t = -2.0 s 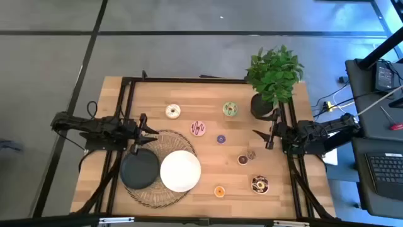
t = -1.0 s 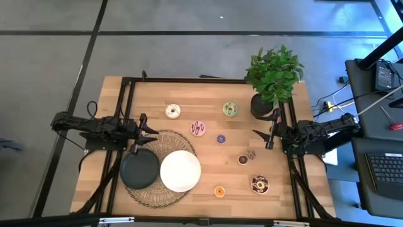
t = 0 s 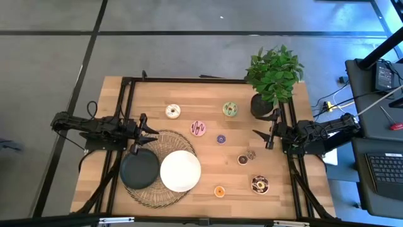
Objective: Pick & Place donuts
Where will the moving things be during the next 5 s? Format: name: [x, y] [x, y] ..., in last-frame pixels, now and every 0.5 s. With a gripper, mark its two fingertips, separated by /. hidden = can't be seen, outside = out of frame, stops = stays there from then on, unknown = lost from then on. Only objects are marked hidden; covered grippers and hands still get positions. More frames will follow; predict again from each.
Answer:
robot's left gripper: [159, 134]/[158, 139] [159, 134]/[158, 139] [159, 134]/[158, 139] [159, 134]/[158, 139] [159, 134]/[158, 139] [159, 134]/[158, 139] [159, 134]/[158, 139] [158, 131]/[157, 136] [155, 119]/[155, 124] [153, 110]/[155, 115] [151, 104]/[154, 112]

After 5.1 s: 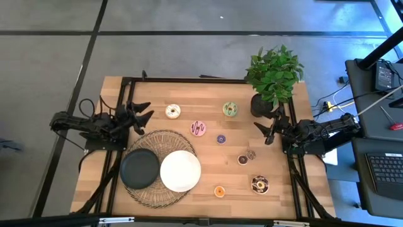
white sprinkled donut: [173, 111] [173, 111] [173, 111] [173, 111] [173, 112] [166, 124] [156, 140] [147, 155] [140, 162] [135, 166] [133, 167]
robot's left gripper: [151, 103]/[154, 111] [163, 97]/[168, 102] [170, 99]/[176, 104] [167, 106]/[173, 111] [168, 108]/[172, 112] [168, 111]/[169, 112] [161, 122]/[162, 123] [148, 150]/[148, 151] [136, 163]/[137, 163] [131, 165]/[132, 166] [127, 166]/[128, 167]

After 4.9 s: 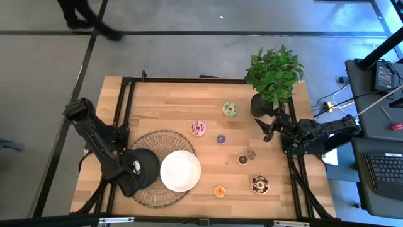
robot's left gripper: [127, 167]/[128, 167] [127, 166]/[129, 167] [124, 162]/[128, 165] [122, 163]/[127, 166] [121, 160]/[128, 164] [121, 161]/[129, 166] [112, 161]/[120, 164] [113, 163]/[121, 166] [126, 158]/[134, 162] [168, 145]/[173, 152] [196, 128]/[198, 136]

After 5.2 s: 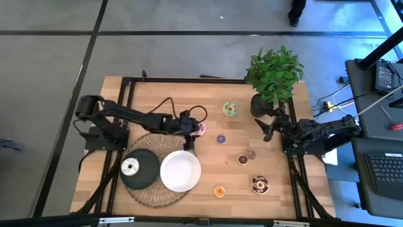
pink drizzled donut: [198, 128] [198, 128] [198, 127] [196, 129] [178, 139] [158, 159] [153, 169] [150, 171] stops
robot's left gripper: [200, 128]/[201, 136] [200, 129]/[201, 136] [200, 129]/[202, 136] [200, 130]/[201, 134] [179, 143]/[180, 146] [162, 161]/[163, 163] [156, 172]/[157, 174] [153, 175]/[154, 177] [151, 174]/[152, 178] [149, 170]/[151, 176] [147, 169]/[150, 176]

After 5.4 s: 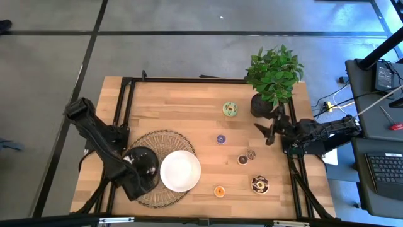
small purple donut: [221, 139] [221, 139] [221, 139] [221, 139] [221, 139] [221, 139] [221, 139] hidden hidden [201, 129] [201, 129]
robot's left gripper: [152, 163]/[156, 170] [169, 144]/[173, 151] [179, 131]/[181, 138] [190, 143]/[189, 151] [188, 131]/[189, 140] [189, 133]/[189, 141] [189, 134]/[189, 142] [189, 138]/[189, 147] [191, 128]/[194, 134] [196, 127]/[198, 131] [197, 128]/[198, 129]
robot's right gripper: [254, 124]/[257, 113] [249, 128]/[252, 117] [235, 131]/[239, 122] [219, 134]/[223, 124] [220, 140]/[223, 130] [221, 138]/[223, 133] [222, 139]/[224, 134] [222, 133]/[222, 133] [204, 128]/[204, 128] [201, 127]/[201, 126] [201, 127]/[201, 126]

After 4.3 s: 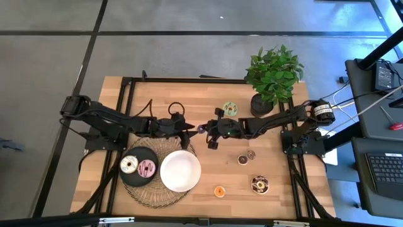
small purple donut: [201, 129] [201, 129] [201, 131] [192, 152] [184, 164] [182, 165] [181, 166] [181, 167] stops
robot's left gripper: [195, 127]/[198, 132] [197, 127]/[198, 130] [198, 132]/[198, 132] [192, 151]/[192, 151] [180, 165]/[180, 166] [180, 166]/[180, 166] [180, 167]/[180, 167] [178, 169]/[178, 170] [175, 166]/[176, 169] [180, 150]/[181, 154] [184, 139]/[185, 143]
robot's right gripper: [201, 127]/[201, 126] [201, 127]/[201, 126] [200, 130]/[200, 127] [213, 132]/[214, 124] [214, 132]/[215, 124] [213, 134]/[215, 126] [213, 134]/[215, 126] [213, 134]/[215, 126] [214, 133]/[215, 125] [222, 129]/[224, 121] [226, 113]/[230, 107]

